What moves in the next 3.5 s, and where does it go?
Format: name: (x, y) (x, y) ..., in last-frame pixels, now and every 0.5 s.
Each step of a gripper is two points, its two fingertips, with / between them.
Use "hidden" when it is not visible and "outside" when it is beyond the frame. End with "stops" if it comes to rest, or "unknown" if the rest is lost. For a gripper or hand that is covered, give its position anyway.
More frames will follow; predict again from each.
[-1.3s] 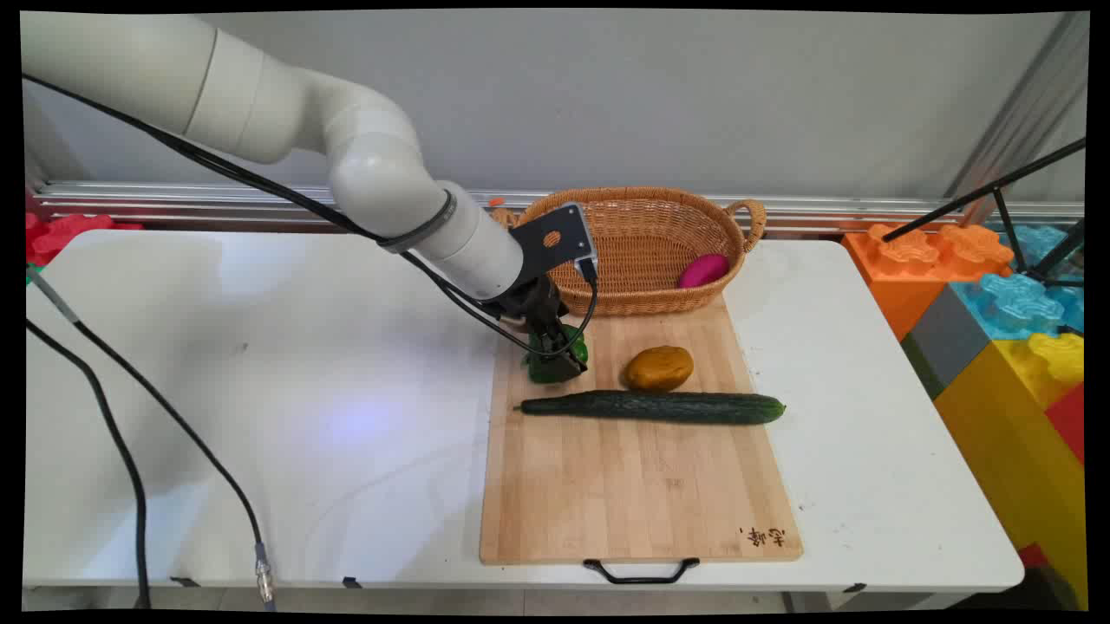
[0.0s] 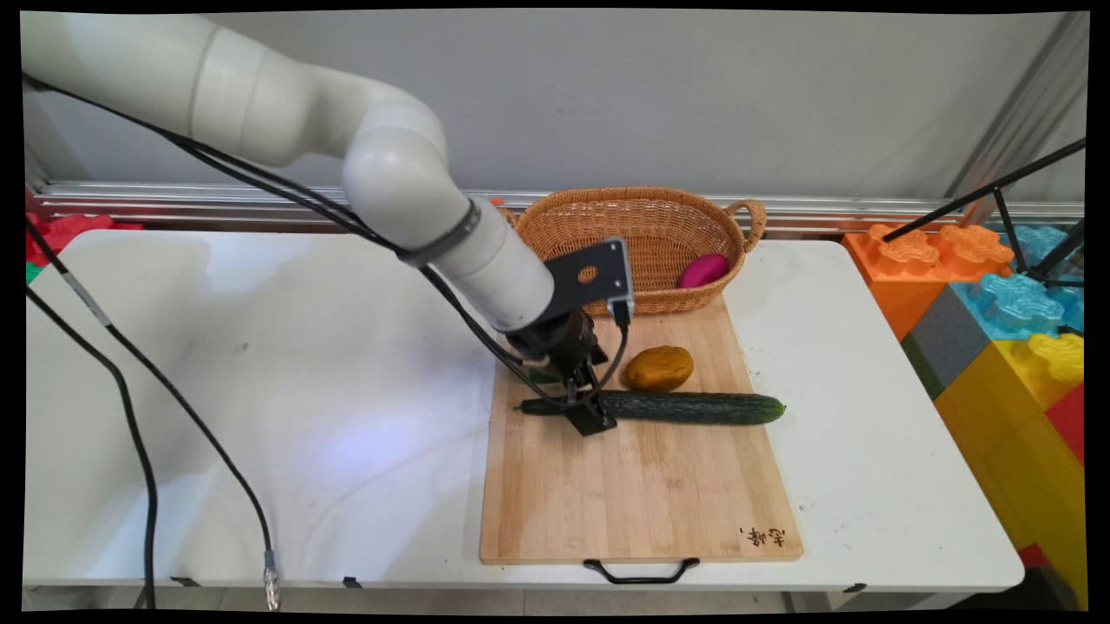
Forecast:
long green cucumber: (652, 406) (652, 406) (654, 411) (696, 389) (754, 324) (754, 206) (674, 165) (620, 189)
black robot gripper: (600, 430)/(595, 366) (613, 446)/(606, 383) (617, 432)/(614, 400) (656, 412)/(651, 382) (710, 353)/(700, 323) (715, 241)/(701, 214) (647, 197)/(633, 175) (603, 214)/(590, 196)

